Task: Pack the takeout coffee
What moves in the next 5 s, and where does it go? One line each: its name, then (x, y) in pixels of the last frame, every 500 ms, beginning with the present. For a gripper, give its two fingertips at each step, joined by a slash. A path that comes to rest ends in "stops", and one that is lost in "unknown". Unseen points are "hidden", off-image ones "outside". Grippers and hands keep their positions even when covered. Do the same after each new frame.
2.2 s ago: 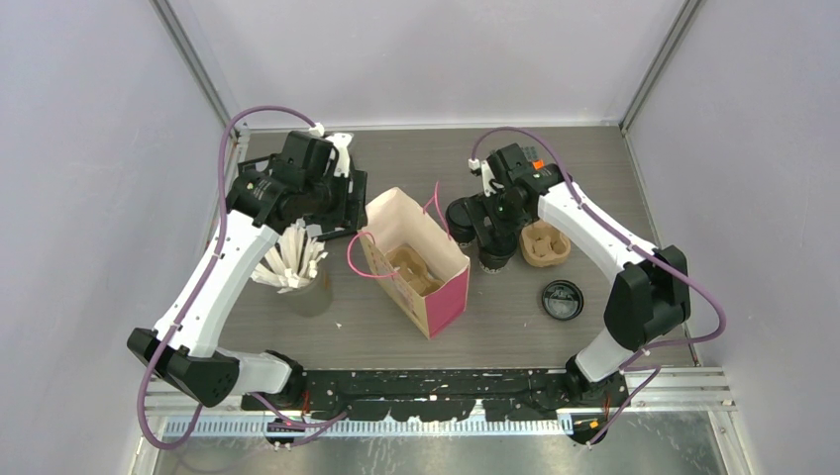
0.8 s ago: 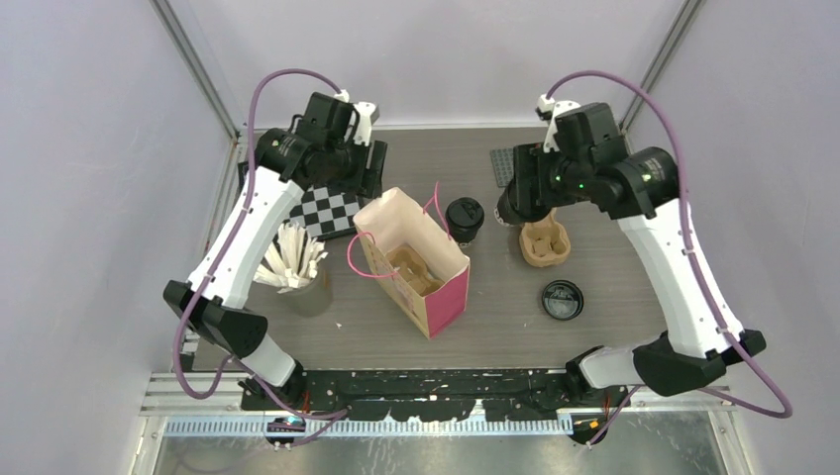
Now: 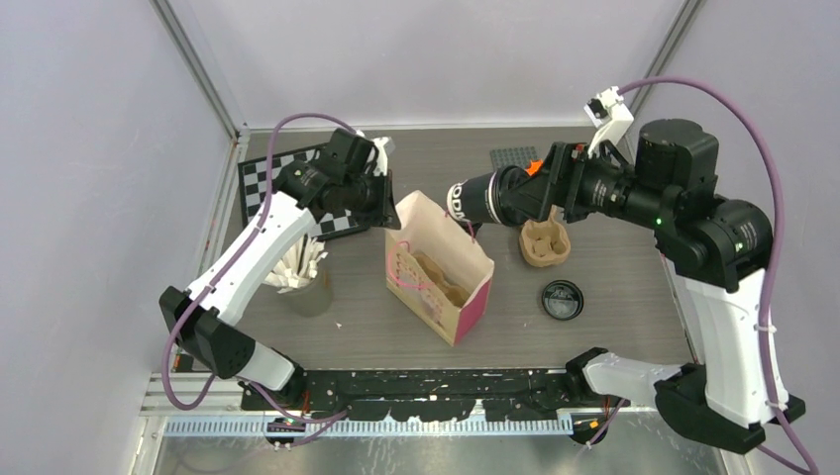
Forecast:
paper bag with pink handles: (438, 268) (447, 267) (446, 266) (452, 264) (452, 266) (456, 265) (456, 270) (454, 275) stops
black lidded coffee cup: (484, 198) (461, 218) (452, 254) (459, 254) hidden hidden hidden hidden hidden hidden hidden
brown pulp cup carrier: (437, 278) (448, 279) (451, 281) (454, 276) (454, 275) (455, 269) hidden hidden hidden hidden hidden
robot's left gripper: (399, 224)/(399, 224) (407, 225)/(408, 224) (386, 217)/(403, 214) (394, 206)/(415, 208) (419, 205)/(420, 205) (424, 214)/(425, 214) (402, 230)/(415, 235) (379, 262)/(396, 267) (382, 271)/(399, 275) (385, 273)/(401, 276) (394, 272)/(396, 272)
robot's right gripper: (505, 195)/(533, 190) (484, 207)/(507, 203) (458, 250)/(488, 233) (455, 261)/(483, 233) (456, 267)/(481, 236) (464, 259)/(488, 226) (461, 293)/(478, 257) (453, 304)/(468, 267) stops

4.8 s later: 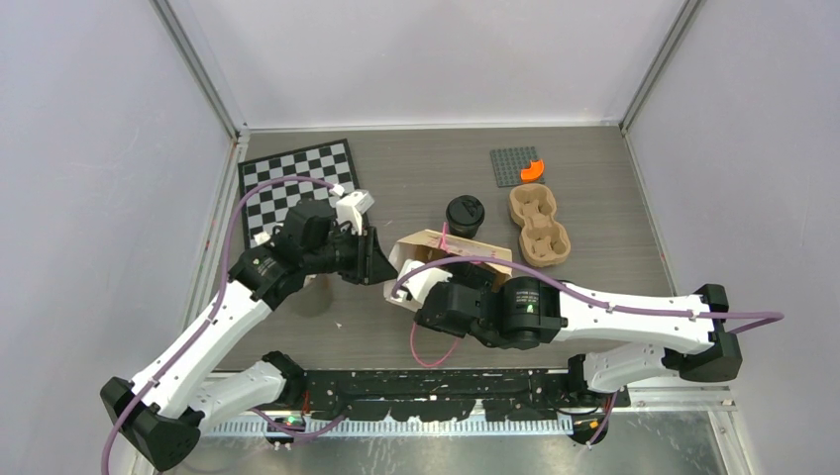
robot's left gripper: (390, 270)/(397, 272) (396, 277)/(396, 277) (398, 283)/(399, 283) (399, 289)/(399, 289) (399, 290)/(399, 290) (397, 292)/(397, 292) (397, 293)/(397, 294) (397, 303)/(397, 303) stops
robot's right gripper: (448, 307)/(463, 272) (448, 303)/(461, 267) (449, 305)/(458, 270) (457, 302)/(464, 268) (456, 301)/(462, 268) (456, 299)/(462, 266) (471, 293)/(477, 260) (477, 296)/(481, 264) (477, 293)/(481, 261) (460, 298)/(465, 264) (455, 307)/(455, 272)

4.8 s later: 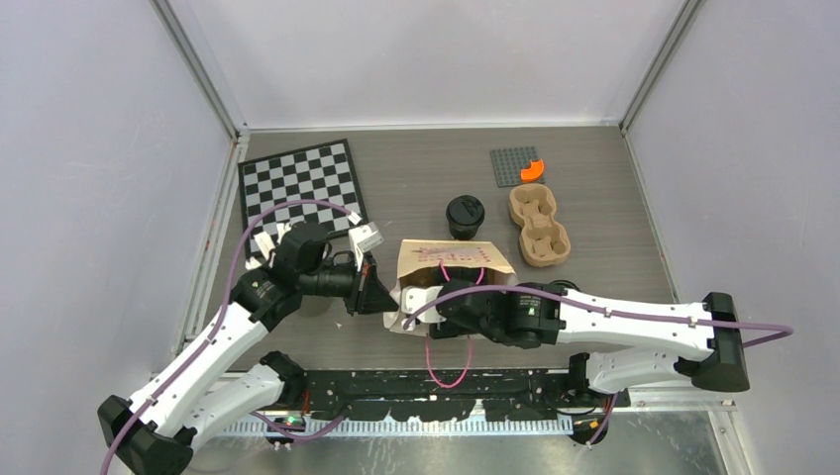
robot's right gripper: (456, 307)/(458, 272) (454, 305)/(453, 272) (458, 303)/(457, 271) (469, 301)/(469, 268) (475, 302)/(476, 269) (474, 302)/(473, 270) (474, 298)/(475, 267) (475, 295)/(476, 263) stops

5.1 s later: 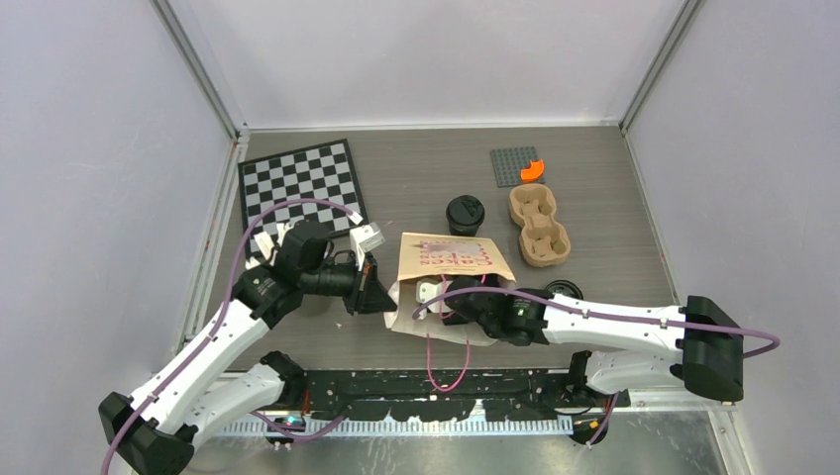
paper bag with pink handles: (450, 287) (449, 287) (449, 288) (449, 289) (449, 289) (450, 289) (449, 288) (442, 286) (438, 281) (433, 278) (428, 276)
robot's left gripper: (397, 306)/(397, 306) (398, 306)/(398, 307) (398, 307)/(398, 307) (396, 308)/(397, 308) (396, 307)/(396, 308) (396, 302)/(397, 303) (395, 300)/(396, 300) (389, 299)/(390, 299) (382, 290)/(383, 291) (379, 288)/(379, 288) (369, 280)/(370, 280)
robot's right gripper: (474, 292)/(478, 259) (475, 292)/(477, 256) (475, 293)/(476, 256) (475, 303)/(473, 264) (466, 308)/(466, 270) (454, 311)/(459, 272) (440, 312)/(449, 272) (415, 303)/(430, 263) (411, 276)/(434, 241) (411, 285)/(433, 253) (450, 203)/(488, 185)

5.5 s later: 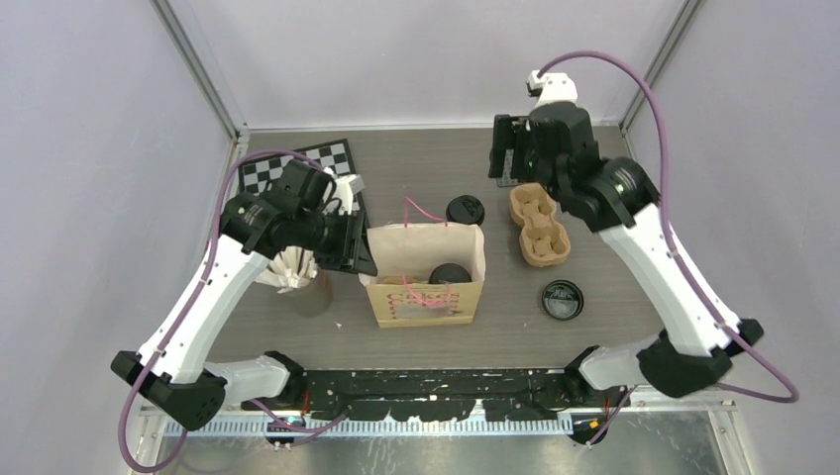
black lidded coffee cup: (465, 218) (465, 218) (465, 218) (465, 218) (465, 218) (465, 218) (473, 217) (484, 217) (489, 219) (508, 183) (502, 200)
robot's left gripper: (363, 271)/(376, 271) (339, 267)/(377, 270) (333, 264)/(373, 267) (333, 264)/(372, 267) (333, 263)/(373, 267) (332, 262)/(372, 267) (326, 257)/(367, 263) (317, 253)/(359, 258) (320, 255)/(358, 259) (330, 257)/(362, 257) (342, 253)/(368, 252)
robot's right gripper: (493, 155)/(536, 153) (456, 193)/(492, 187) (454, 209)/(488, 200) (451, 217)/(483, 205) (449, 214)/(481, 202) (449, 215)/(480, 203) (455, 214)/(484, 204) (471, 213)/(501, 204) (473, 213)/(503, 204) (491, 175)/(526, 168) (495, 195)/(536, 182)

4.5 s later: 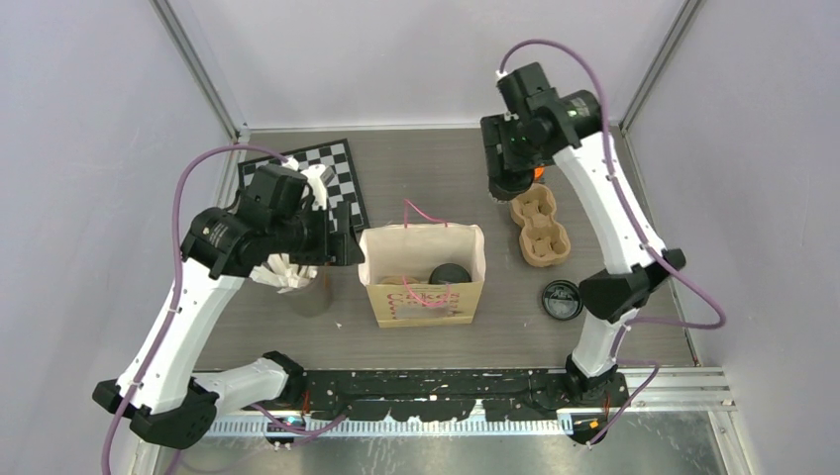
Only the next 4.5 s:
black lidded coffee cup: (509, 180) (501, 202) (493, 217) (466, 237) (444, 254) (418, 253) (420, 257) (417, 268) hidden hidden
robot's left gripper: (331, 257)/(363, 256) (343, 253)/(368, 252) (345, 253)/(368, 251) (347, 256)/(366, 255) (349, 255)/(366, 254) (361, 251)/(364, 251) (376, 238)/(379, 239) (357, 245)/(372, 246) (355, 257)/(372, 257) (355, 285)/(371, 286)
robot's right gripper: (494, 172)/(530, 166) (498, 200)/(539, 186) (506, 221)/(544, 204) (467, 245)/(497, 222) (451, 261)/(478, 233) (420, 263)/(442, 229) (423, 267)/(440, 230) (420, 284)/(433, 246) (424, 313)/(434, 274) (425, 319)/(435, 279)

